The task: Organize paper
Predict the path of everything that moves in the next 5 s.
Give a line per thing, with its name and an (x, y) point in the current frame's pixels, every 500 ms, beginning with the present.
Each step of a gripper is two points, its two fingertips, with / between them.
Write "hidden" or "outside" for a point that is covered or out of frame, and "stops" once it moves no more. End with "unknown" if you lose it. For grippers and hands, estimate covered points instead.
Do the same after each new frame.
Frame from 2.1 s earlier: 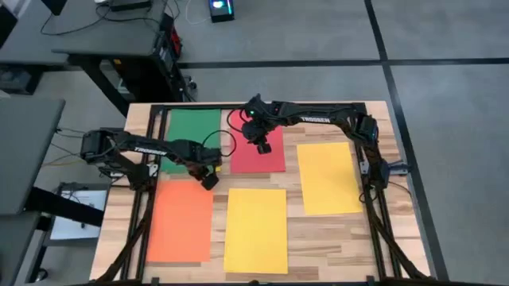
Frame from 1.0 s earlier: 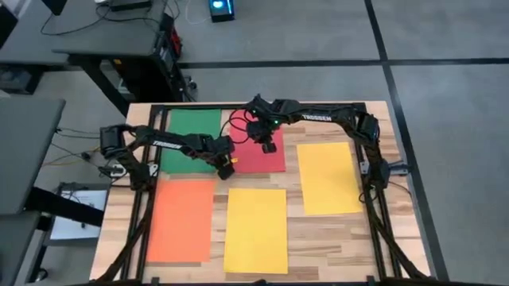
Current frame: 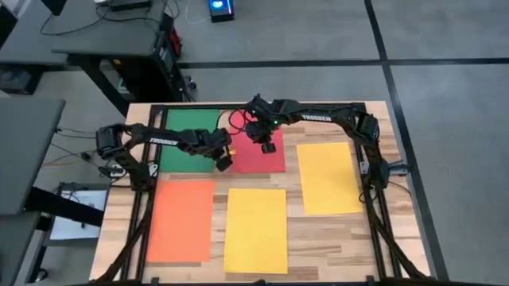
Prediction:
left gripper: (215, 160)/(215, 155) (215, 138)/(215, 134) (216, 128)/(214, 125) (212, 125)/(210, 121) (212, 123)/(209, 119) (216, 130)/(213, 126) (216, 136)/(214, 132) (216, 137)/(214, 133) (224, 133)/(221, 129) (244, 146)/(242, 142) (268, 179)/(268, 175)
right gripper: (247, 133)/(247, 129) (245, 132)/(245, 128) (244, 131)/(244, 127) (245, 132)/(245, 128) (245, 132)/(245, 128) (245, 132)/(245, 128) (245, 132)/(245, 128) (244, 132)/(244, 128) (252, 130)/(252, 126) (275, 149)/(275, 145) (303, 187)/(303, 184)

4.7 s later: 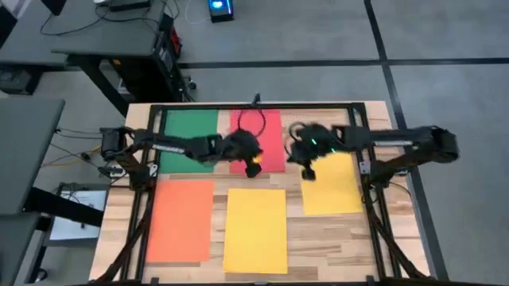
yellow paper sheet: (328, 178) (328, 178) (328, 178) (328, 178) (325, 181) (322, 188) (320, 197) (320, 199) (319, 195) (322, 192) (325, 190)
left gripper: (254, 156)/(254, 151) (277, 194)/(277, 191) (276, 202)/(276, 199) (279, 191)/(279, 189) (280, 183)/(280, 181) (282, 172)/(282, 170) (284, 160)/(284, 157) (294, 161)/(294, 155) (297, 164)/(297, 159) (297, 166)/(297, 161) (297, 168)/(297, 163)
right gripper: (288, 161)/(288, 158) (313, 205)/(313, 201) (305, 212)/(305, 209) (304, 215)/(304, 213) (302, 214)/(302, 211) (300, 216)/(300, 213) (299, 220)/(299, 217) (306, 231)/(306, 228) (306, 234)/(306, 230) (305, 231)/(305, 228) (304, 227)/(304, 224)

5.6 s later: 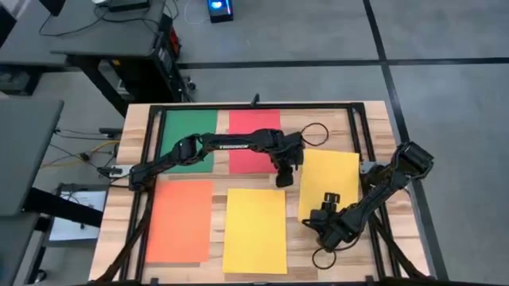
yellow paper sheet: (329, 187) (330, 186) (330, 184) (331, 185) (331, 190) (330, 196) (329, 198) (326, 203) stops
left gripper: (297, 170)/(297, 165) (299, 164)/(299, 159) (301, 158)/(301, 153) (303, 155)/(303, 150) (304, 164)/(304, 159) (304, 174)/(304, 169) (303, 176)/(303, 172) (301, 176)/(301, 172) stops
right gripper: (303, 223)/(303, 220) (304, 228)/(304, 225) (305, 233)/(306, 230) (306, 237)/(307, 234) (306, 237)/(306, 234) (305, 237)/(306, 234) (314, 241)/(316, 237) (324, 253)/(325, 247) (322, 252)/(324, 244) (323, 241)/(326, 234) (325, 249)/(328, 240)

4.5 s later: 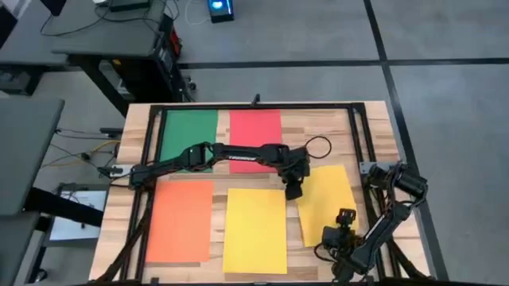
yellow paper sheet: (327, 205) (326, 206) (326, 206) (327, 205) (327, 203) (330, 199) (325, 198) (319, 198) (316, 194) (313, 190) (309, 188)
right gripper: (323, 241)/(326, 234) (325, 249)/(328, 240) (325, 250)/(329, 242) (325, 248)/(329, 241) (325, 244)/(328, 239) (326, 235)/(328, 231) (319, 228)/(321, 225) (315, 224)/(318, 221) (314, 219)/(316, 216) (312, 214)/(314, 211) (306, 212)/(309, 209)

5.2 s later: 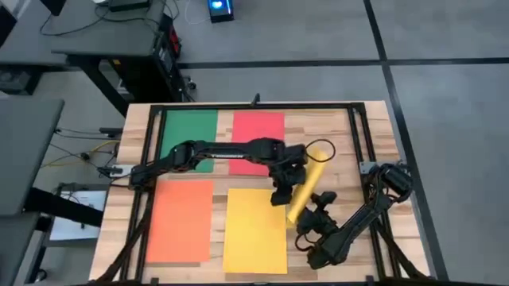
yellow paper sheet: (306, 188) (285, 204) (268, 221) (262, 241) (261, 244) stops
left gripper: (295, 189)/(297, 184) (280, 208)/(282, 204) (269, 239)/(270, 237) (258, 255)/(260, 253) (251, 265)/(247, 254) (244, 278)/(233, 273) (242, 282)/(233, 279) (242, 284)/(236, 283) (247, 284)/(242, 280) (249, 284)/(245, 280) (253, 284)/(248, 280)
right gripper: (303, 212)/(305, 209) (294, 224)/(297, 221) (288, 245)/(289, 242) (294, 261)/(296, 247) (299, 257)/(301, 245) (303, 253)/(306, 239) (303, 266)/(307, 257) (302, 284)/(307, 280) (291, 276)/(292, 273) (285, 273)/(286, 270) (282, 272)/(283, 269)

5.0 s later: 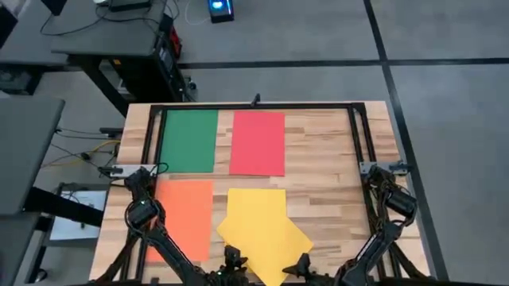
yellow paper sheet: (265, 244) (265, 244) (265, 238) (266, 232) (266, 232) (266, 232) (266, 232) (266, 232) (265, 232) (266, 230) (267, 226)
left gripper: (253, 284)/(248, 280) (254, 283)/(250, 280) (252, 279)/(248, 276) (251, 276)/(247, 273) (242, 266)/(238, 262) (229, 249)/(226, 246) (222, 231)/(219, 228) (223, 223)/(221, 220) (228, 218)/(225, 215) (233, 212)/(231, 208) (238, 204)/(236, 201)
right gripper: (282, 272)/(283, 269) (282, 272)/(283, 269) (282, 270)/(282, 268) (281, 269)/(282, 268) (298, 253)/(299, 243) (302, 239)/(304, 228) (305, 216)/(306, 212) (299, 215)/(300, 213) (294, 219)/(294, 216) stops

